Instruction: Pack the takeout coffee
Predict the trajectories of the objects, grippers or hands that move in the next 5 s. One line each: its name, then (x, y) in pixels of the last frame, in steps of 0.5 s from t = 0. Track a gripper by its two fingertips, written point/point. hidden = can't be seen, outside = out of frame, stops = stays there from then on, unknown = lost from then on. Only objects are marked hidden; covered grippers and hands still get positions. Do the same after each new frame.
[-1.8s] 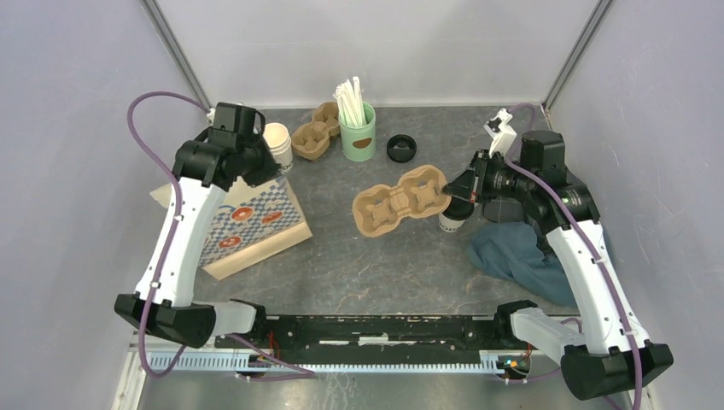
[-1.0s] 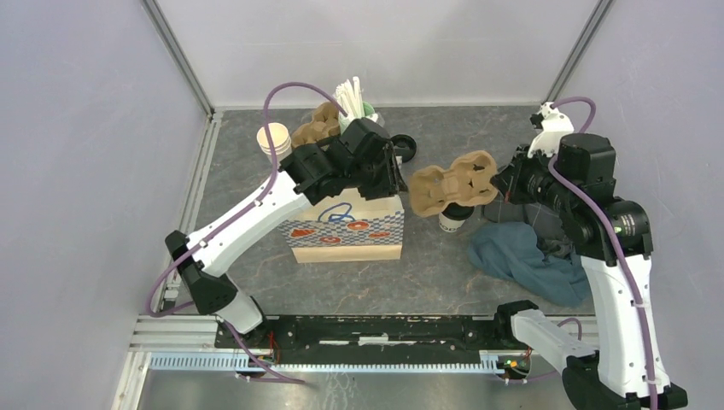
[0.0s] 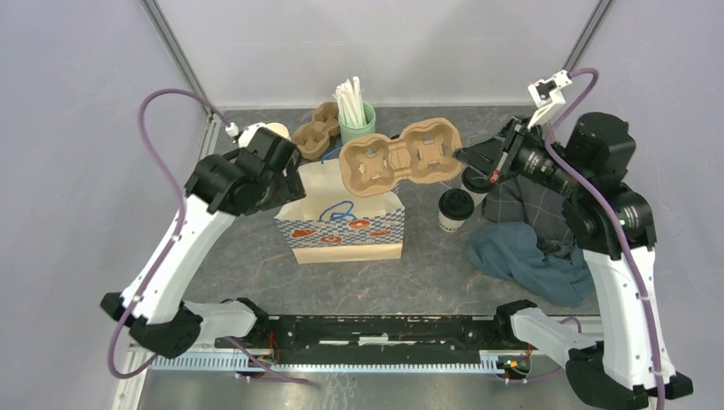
brown cardboard cup carrier: (402, 156) (366, 181) (346, 183) (342, 188) (333, 201) (332, 209) (344, 208) (341, 219) (341, 224) stops
robot's left gripper: (264, 203)/(296, 192) (278, 194)/(290, 191) (281, 192)/(281, 192) (287, 195)/(287, 195) (288, 197)/(288, 197) (285, 197)/(285, 197) (285, 199)/(285, 199) (291, 202)/(291, 202) (288, 205)/(288, 205) stops
robot's right gripper: (456, 150)/(456, 150) (414, 169)/(414, 169) (384, 173)/(384, 173) (374, 186)/(374, 186) (360, 196)/(360, 196) (363, 200)/(363, 200) (373, 196)/(373, 196) (351, 206)/(351, 206) (344, 211)/(357, 209) (354, 196)/(385, 188) (447, 190)/(486, 179)

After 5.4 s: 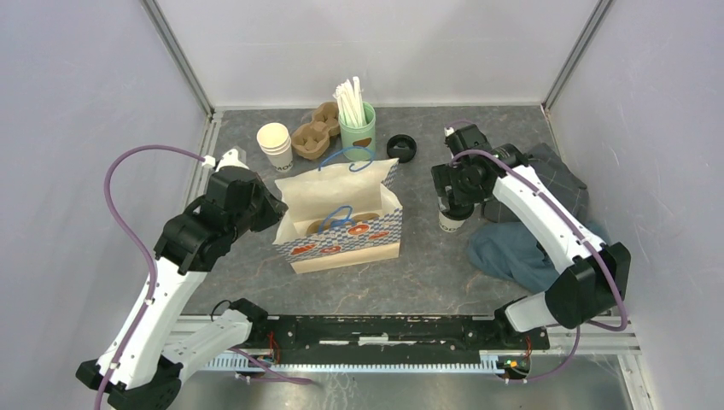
white coffee cup with black lid: (455, 212) (455, 212) (455, 212) (455, 212) (455, 212) (456, 212) (448, 145) (366, 159) (356, 177) (330, 205) hidden
robot's left gripper: (285, 206)/(285, 206) (285, 206)/(285, 206) (287, 206)/(287, 206) (289, 206)/(289, 206) (289, 206)/(289, 206) (283, 211)/(292, 206) (275, 209)/(288, 204) (270, 205)/(290, 199) (280, 197)/(280, 197) (276, 187)/(276, 187) (276, 201)/(276, 201)
robot's right gripper: (445, 208)/(479, 201) (444, 209)/(476, 199) (446, 206)/(476, 198) (444, 207)/(473, 198) (443, 206)/(472, 198) (446, 207)/(472, 199) (453, 154)/(482, 141) (375, 164)/(393, 141) (369, 184)/(387, 158) (338, 211)/(354, 179) (317, 245)/(331, 210)

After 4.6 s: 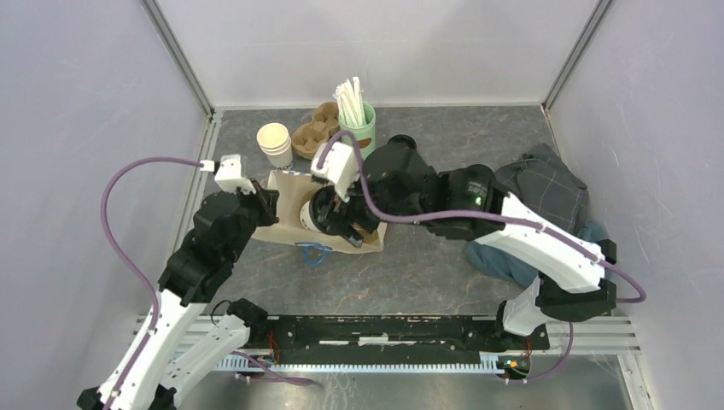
checkered paper bag with blue handles: (321, 213) (329, 215) (332, 216) (332, 218) (331, 223) (330, 227) (329, 230) (330, 230) (330, 231) (331, 228) (328, 222)
brown cardboard cup carrier: hidden hidden (339, 219) (340, 218) (341, 218) (342, 217) (343, 217) (345, 219) (347, 220) (346, 220) (335, 234)
white coffee cup with black lid: (322, 213) hidden hidden hidden hidden hidden (362, 221) (362, 220) (363, 220) (363, 221) (354, 232)
robot's left gripper: (276, 191)/(276, 191) (275, 203)/(275, 203) (275, 203)/(275, 203) (275, 207)/(275, 207) (274, 210)/(274, 210) (273, 211)/(273, 211) (272, 217)/(272, 217) (273, 218)/(273, 218) (273, 218)/(273, 218) (274, 217)/(274, 217) (274, 209)/(274, 209)
robot's right gripper: (329, 225)/(344, 191) (315, 249)/(329, 215) (321, 254)/(335, 222) (324, 253)/(333, 223) (337, 250)/(344, 221) (346, 244)/(355, 217) (357, 241)/(366, 214) (356, 240)/(365, 213) (366, 241)/(375, 215) (364, 235)/(373, 209) (352, 240)/(359, 213)

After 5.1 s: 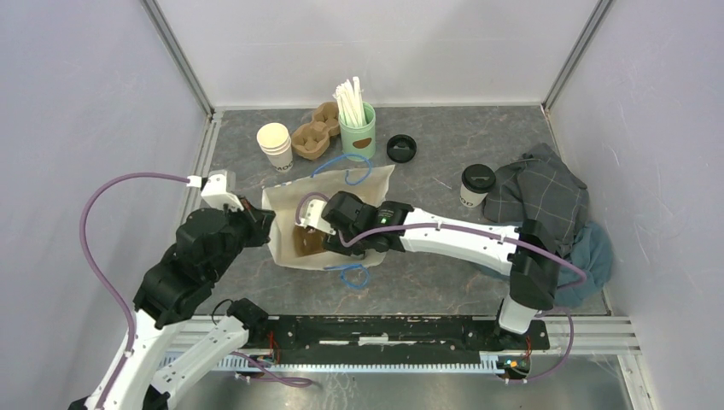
robot's left gripper: (273, 211)/(273, 211) (264, 218)/(264, 218) (260, 220)/(260, 220) (263, 219)/(263, 219) (261, 222)/(261, 222) (261, 223)/(261, 223) (266, 221)/(266, 221) stops
robot's right gripper: (351, 245)/(359, 217) (352, 247)/(359, 220) (350, 244)/(356, 217) (344, 251)/(354, 218) (331, 242)/(348, 207) (401, 162)/(440, 135) (480, 137)/(518, 134) (471, 168)/(504, 166) (464, 175)/(495, 171) stops

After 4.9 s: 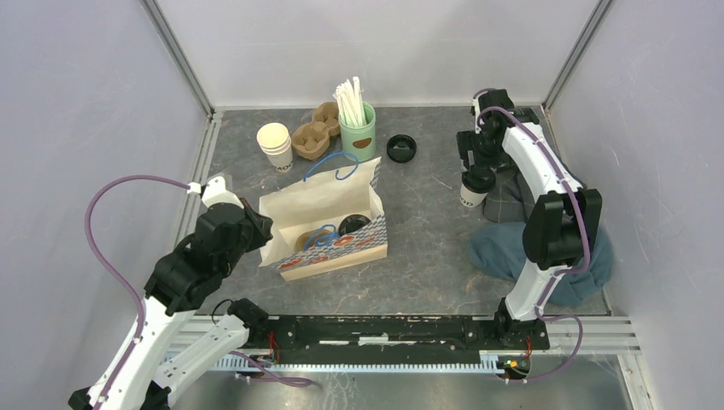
checkered paper bag with blue handles: (324, 221) (324, 221) (324, 221) (324, 221) (324, 234) (323, 243) stops
white coffee cup with black lid: (354, 229) (354, 229) (354, 229) (355, 229) (355, 242) (354, 250) hidden hidden hidden hidden (357, 240)
white coffee cup with black lid: (476, 186) (477, 187) (476, 186) (475, 181) (429, 157) (337, 183) (289, 243) hidden hidden hidden hidden
robot's right gripper: (467, 175)/(497, 171) (467, 176)/(496, 173) (465, 175)/(494, 172) (467, 174)/(494, 172) (433, 147)/(459, 133) (362, 173)/(376, 142) (300, 266)/(312, 226) (297, 283)/(310, 244) (292, 280)/(305, 245) (299, 261)/(314, 231) (302, 253)/(316, 223)

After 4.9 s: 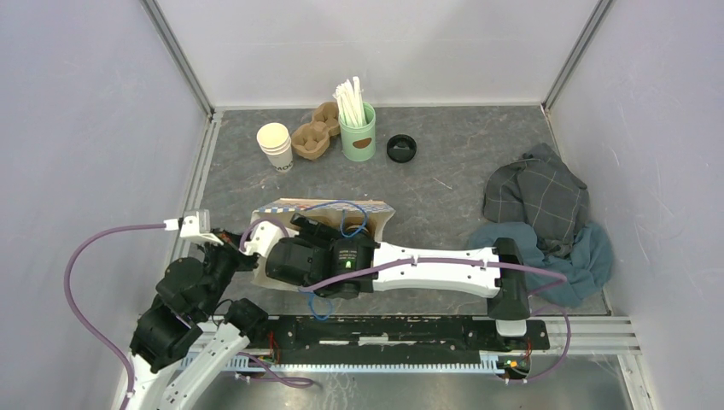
checkered paper bag with blue handles: (320, 246) (319, 244) (337, 233) (340, 244) (342, 252) (342, 253) (342, 252) (340, 244) (334, 229) (325, 217) (320, 210)
brown cardboard cup carrier: (337, 234) (340, 236) (349, 236) (358, 237) (360, 239) (360, 238) (359, 236) (354, 236) (343, 234) (332, 225) (326, 221)
white coffee cup with black lid: (356, 240) (359, 238) (371, 233) (380, 239) (380, 241) (379, 241) (379, 238) (374, 234) (370, 232) hidden hidden
robot's left gripper: (263, 228)/(263, 228) (262, 231)/(262, 231) (290, 221)/(290, 221) (287, 229)/(287, 229) (285, 242)/(285, 242) (289, 244)/(289, 244) (290, 245)/(290, 245) (288, 239)/(288, 239) (282, 227)/(282, 227) (278, 219)/(278, 219) (274, 218)/(274, 218)
robot's right gripper: (305, 255)/(319, 226) (304, 252)/(317, 224) (324, 251)/(339, 224) (330, 250)/(347, 224) (326, 256)/(342, 229) (331, 263)/(346, 236) (329, 260)/(344, 234) (326, 257)/(339, 231) (320, 254)/(332, 228) (318, 249)/(329, 223) (315, 247)/(326, 221)

